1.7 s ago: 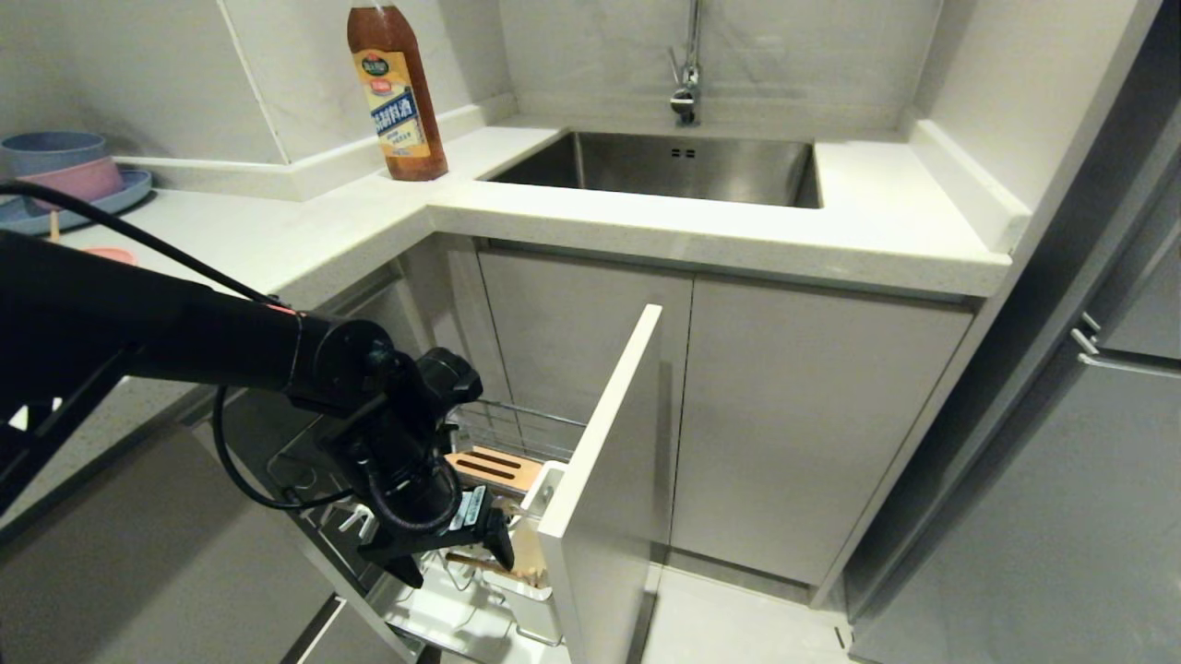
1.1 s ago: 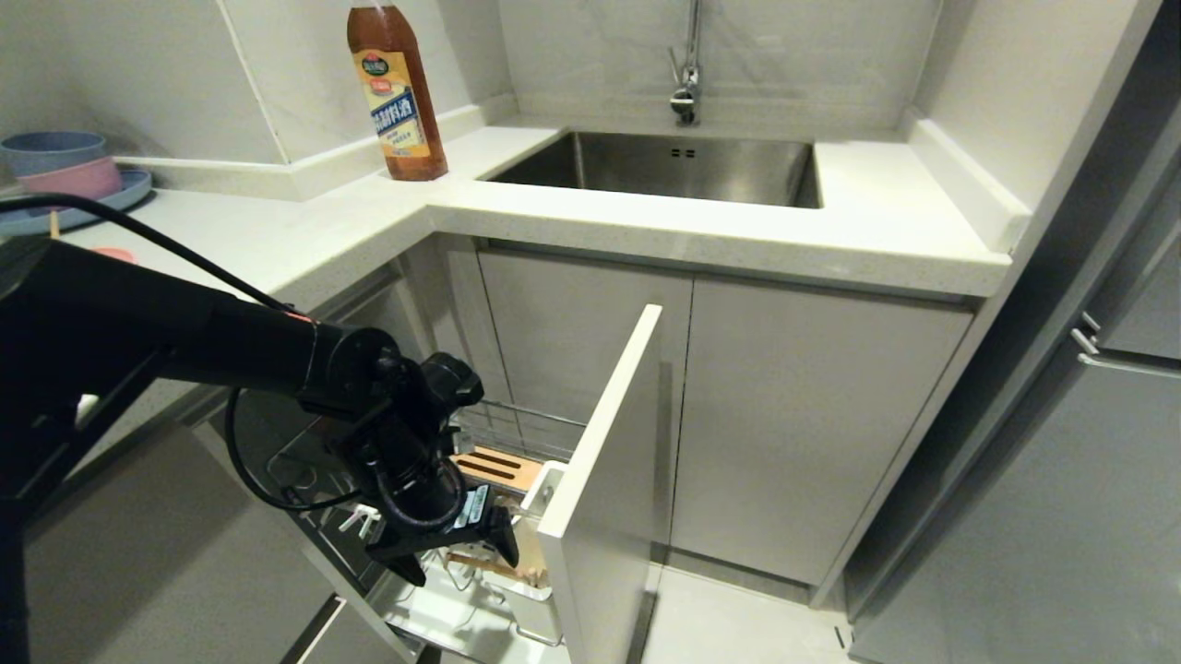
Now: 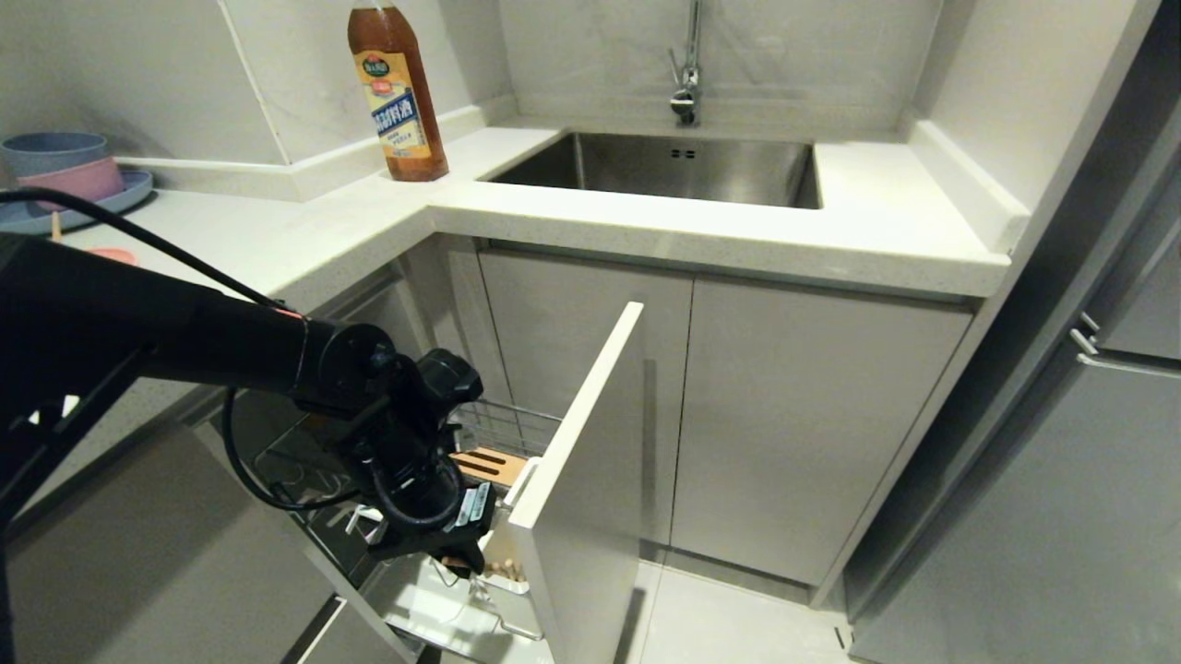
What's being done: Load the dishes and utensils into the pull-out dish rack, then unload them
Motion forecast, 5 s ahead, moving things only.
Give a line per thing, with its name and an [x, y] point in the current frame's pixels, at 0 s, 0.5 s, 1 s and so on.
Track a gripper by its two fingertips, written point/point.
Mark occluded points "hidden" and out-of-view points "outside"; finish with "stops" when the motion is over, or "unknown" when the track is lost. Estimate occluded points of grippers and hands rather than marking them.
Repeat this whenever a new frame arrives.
wooden chopstick: [478, 564] [468, 559] [450, 548] [422, 536] [362, 500] [244, 415] [130, 285] [62, 210] [13, 192] [39, 213] [46, 223]
robot's left gripper: [464, 567]/[468, 566] [455, 557]/[459, 556] [433, 546]/[437, 545] [385, 541]/[390, 540] [323, 510]/[328, 508] [179, 443]/[185, 442] [66, 311]/[72, 309] [37, 217]/[44, 214] [8, 185]/[15, 182] [35, 207]/[41, 205] [82, 248]/[87, 246]

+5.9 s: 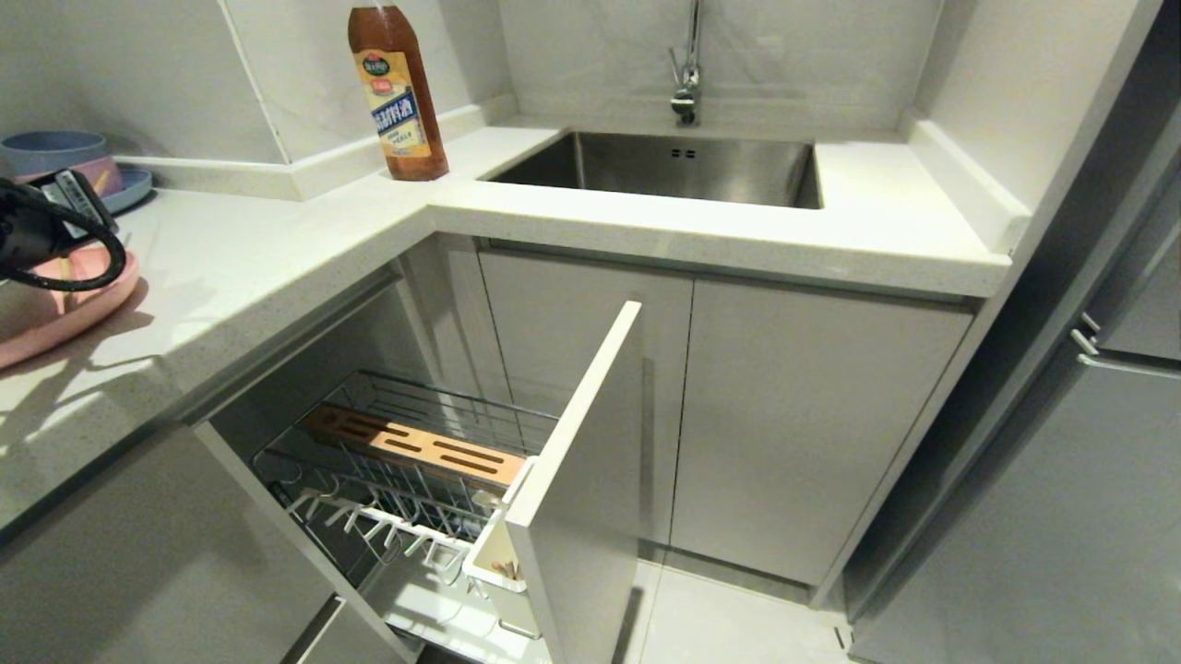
wooden chopstick: [57, 240] [70, 251] [74, 255] [126, 258] [177, 257] [203, 253] [203, 253] [203, 253] [203, 253] hidden hidden
robot's left gripper: [65, 235]/[71, 233] [64, 243]/[70, 242] [70, 254]/[76, 252] [53, 259]/[91, 248] [9, 261]/[110, 230] outside/[94, 201] outside/[1, 165] outside [142, 87]/[144, 85] [453, 260]/[454, 259] [610, 424]/[612, 424]

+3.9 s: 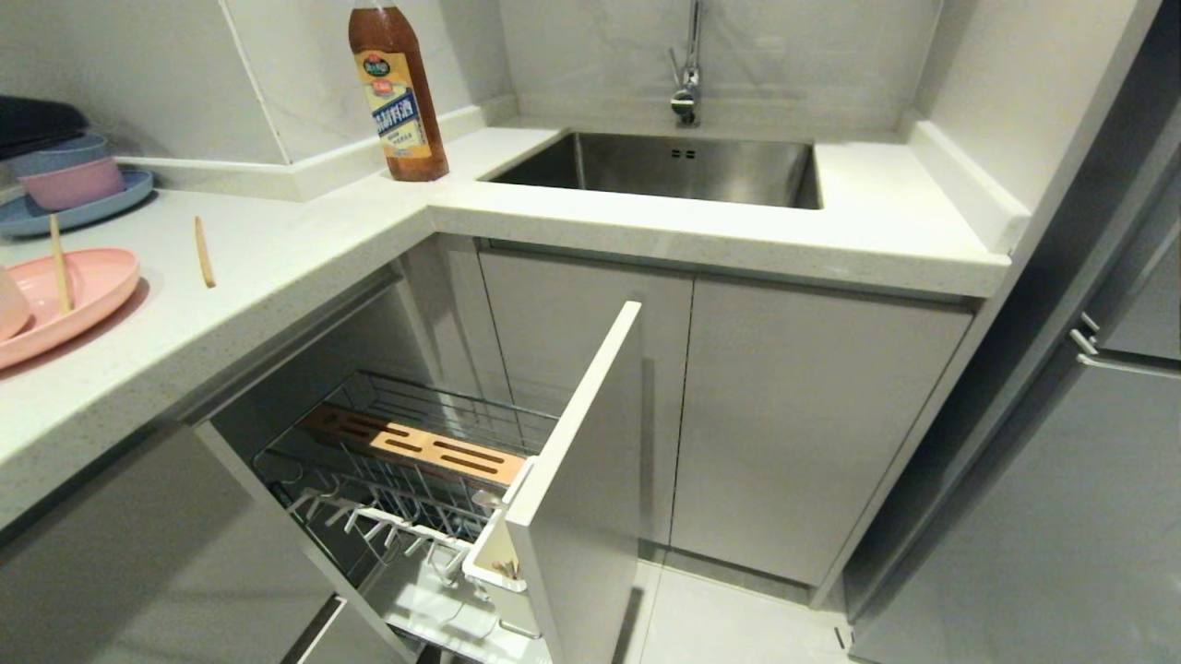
pull-out dish rack drawer with grey front: [498, 500] [498, 500] [498, 500] [498, 500] [489, 498] [435, 482] [397, 471] [375, 462] [364, 458] stops
robot's left gripper: [71, 116]/[73, 114] [385, 213]/[386, 212] [584, 396]/[585, 396] [627, 448]/[629, 448] [576, 411]/[578, 411] [490, 367]/[492, 367] [409, 353]/[411, 353] [376, 340]/[378, 340] [413, 329]/[414, 330] [352, 216]/[354, 216] outside

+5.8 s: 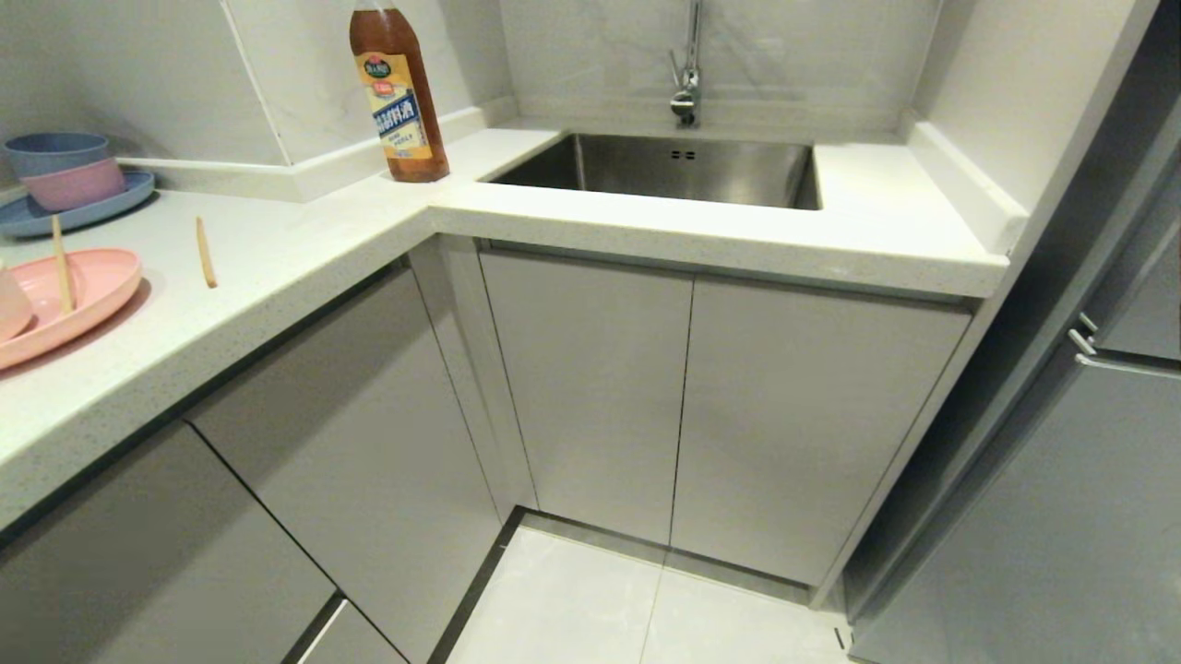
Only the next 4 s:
wooden chopstick: [203, 253] [203, 253] [203, 253] [238, 272] [274, 295] [309, 321] [335, 344] stops
pull-out dish rack drawer with grey front: [362, 457] [362, 457] [362, 457] [374, 475] [389, 493] [404, 513] [416, 532] stops

